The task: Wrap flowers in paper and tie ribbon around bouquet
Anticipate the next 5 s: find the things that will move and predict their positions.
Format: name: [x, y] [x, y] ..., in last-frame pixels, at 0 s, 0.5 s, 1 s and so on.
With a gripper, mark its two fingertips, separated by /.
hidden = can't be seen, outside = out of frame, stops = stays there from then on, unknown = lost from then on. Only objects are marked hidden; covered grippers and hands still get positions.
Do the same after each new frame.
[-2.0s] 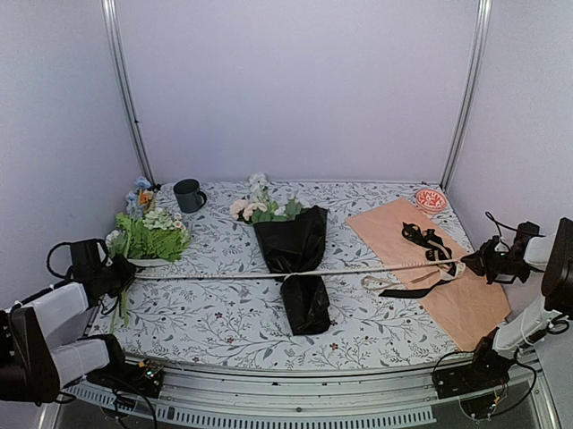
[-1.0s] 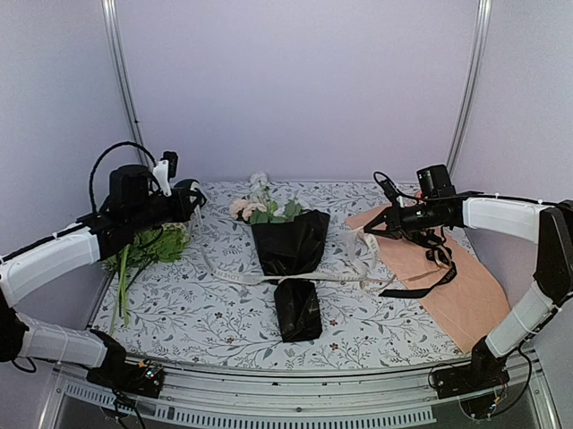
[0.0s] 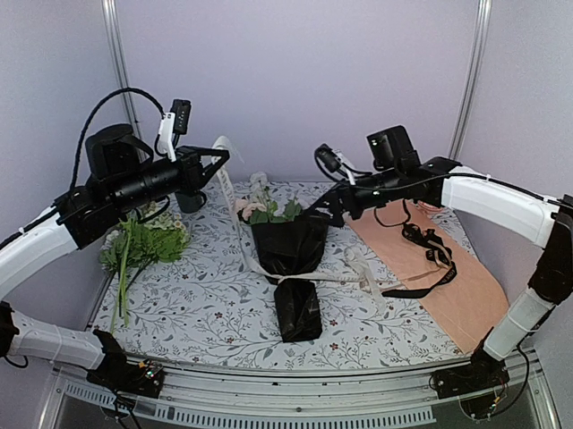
cream printed ribbon: [286, 277] [280, 276] [282, 276] [306, 282] [316, 285] [319, 285] [321, 285] [322, 285] [322, 285] [318, 272] [300, 256]
robot's left gripper: [228, 155]/[228, 155] [233, 142]/[233, 142] [223, 152]/[223, 152] [204, 266]/[225, 271] [248, 261]/[267, 283] [275, 262]/[283, 271] [282, 270]/[282, 270] [283, 271]/[283, 271] [282, 281]/[282, 281] [284, 283]/[284, 283] [290, 290]/[290, 290]
robot's right gripper: [304, 217]/[319, 205] [253, 258]/[257, 245] [256, 260]/[256, 260] [262, 262]/[262, 262] [262, 262]/[262, 262] [264, 258]/[264, 258] [269, 259]/[270, 257] [352, 239]/[366, 241] [357, 257]/[365, 256] [353, 241]/[353, 241] [243, 197]/[244, 197]

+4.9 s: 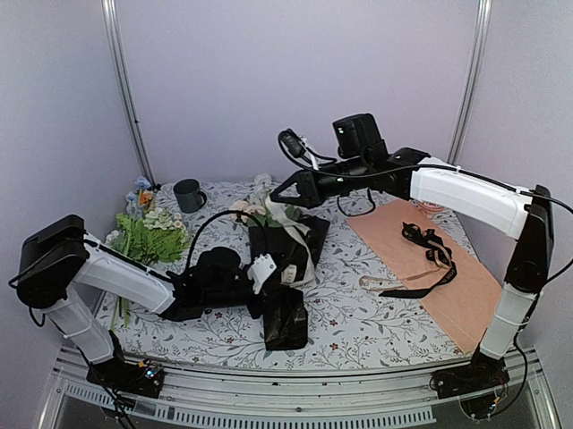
cream printed ribbon: [303, 250] [294, 272] [291, 279] [289, 279] [287, 280] [280, 281] [269, 282] [265, 279] [268, 278] [272, 281] [287, 298]
robot's left gripper: [288, 288]/[288, 288] [291, 293]/[291, 293] [291, 293]/[291, 293] [289, 293]/[289, 293] [290, 295]/[290, 295] [261, 260]/[278, 281] [198, 282]/[219, 284] [218, 287]/[218, 287] [240, 250]/[240, 250] [266, 290]/[266, 290] [334, 311]/[334, 311]
robot's right gripper: [274, 196]/[275, 196] [218, 226]/[227, 223] [256, 202]/[273, 197] [295, 280]/[297, 272] [285, 281]/[286, 278] [285, 276]/[285, 276] [284, 273]/[284, 273] [282, 270]/[282, 270] [283, 261]/[283, 261] [282, 250]/[282, 250] [279, 247]/[279, 247]

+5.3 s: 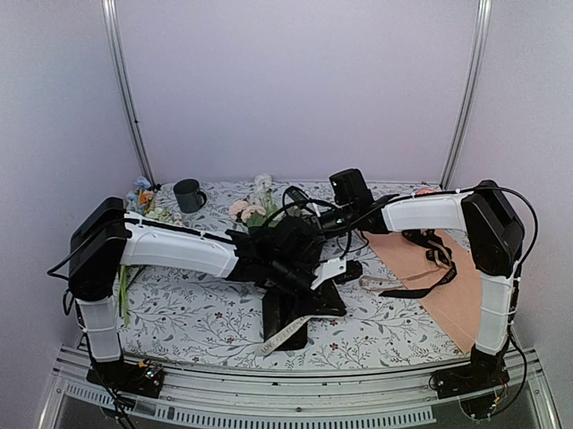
cream printed ribbon: [295, 308] [315, 299] [317, 294] [309, 291] stops
robot's left gripper: [345, 313]/[345, 314] [336, 298]/[338, 323] [268, 251]/[277, 268] [265, 254]/[279, 267] [275, 268]/[275, 268] stops
robot's right gripper: [281, 244]/[281, 244] [282, 245]/[282, 245] [279, 247]/[279, 247] [272, 245]/[272, 245] [278, 251]/[281, 252] [283, 271]/[287, 269] [286, 278]/[287, 278] [287, 277]/[287, 277] [286, 277]/[289, 276] [303, 257]/[304, 257] [300, 272]/[300, 272]

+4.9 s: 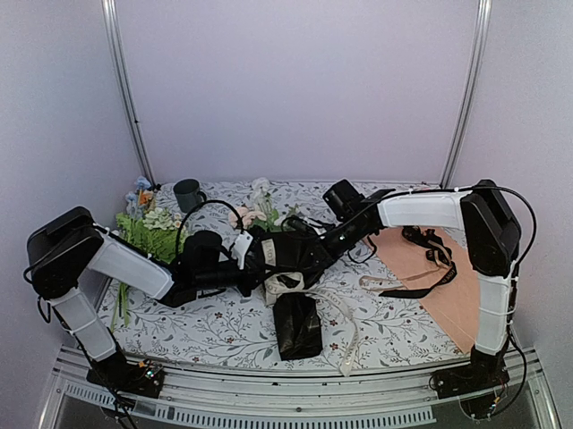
black-wrapped flower bouquet: [286, 263] [284, 263] [280, 264] [279, 263] [277, 262] stops
cream printed ribbon: [305, 291] [305, 293] [303, 296] [301, 296] [299, 296] [298, 296] [299, 296] [299, 296] [298, 296] stops
robot's left gripper: [275, 269]/[275, 269] [275, 270]/[275, 270] [275, 271]/[275, 271] [266, 265]/[272, 269] [246, 247]/[262, 255] [245, 288]/[245, 288] [265, 289]/[265, 290] [267, 287]/[268, 287] [266, 288]/[266, 288] [258, 276]/[263, 281] [247, 254]/[262, 260]
robot's right gripper: [300, 271]/[300, 271] [294, 287]/[295, 286] [282, 287]/[283, 286] [274, 281]/[275, 280] [274, 286]/[275, 285] [273, 286]/[274, 285] [271, 285]/[272, 285] [266, 285]/[267, 284] [266, 284]/[266, 284] [265, 281]/[265, 281] [267, 278]/[267, 277]

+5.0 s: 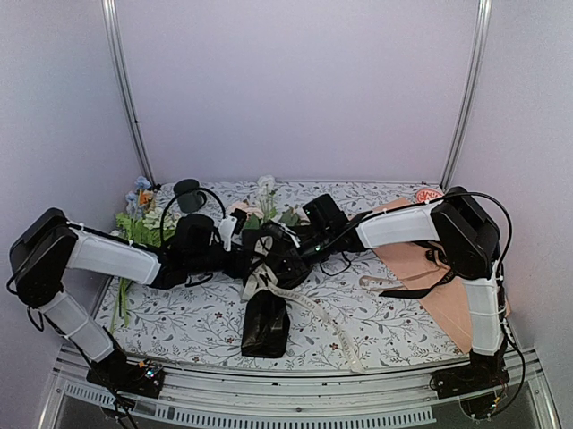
cream printed ribbon: [294, 297] [294, 297] [290, 296] [285, 294] [281, 292] [280, 293] [278, 294] [277, 294] [277, 296] stops
robot's left gripper: [248, 251]/[264, 258] [259, 248]/[269, 251] [254, 255]/[254, 255] [244, 264]/[244, 264] [236, 278]/[236, 278] [233, 282]/[233, 282] [229, 287]/[229, 287] [229, 288]/[229, 288] [228, 289]/[228, 289] [228, 290]/[228, 290] [211, 278]/[235, 277]
robot's right gripper: [267, 278]/[267, 278] [269, 280]/[269, 279] [274, 271]/[274, 270] [298, 275]/[298, 275] [324, 296]/[324, 296] [344, 295]/[344, 295] [333, 292]/[341, 291] [305, 299]/[316, 289] [315, 300]/[315, 300] [329, 301]/[329, 301] [345, 267]/[364, 261]

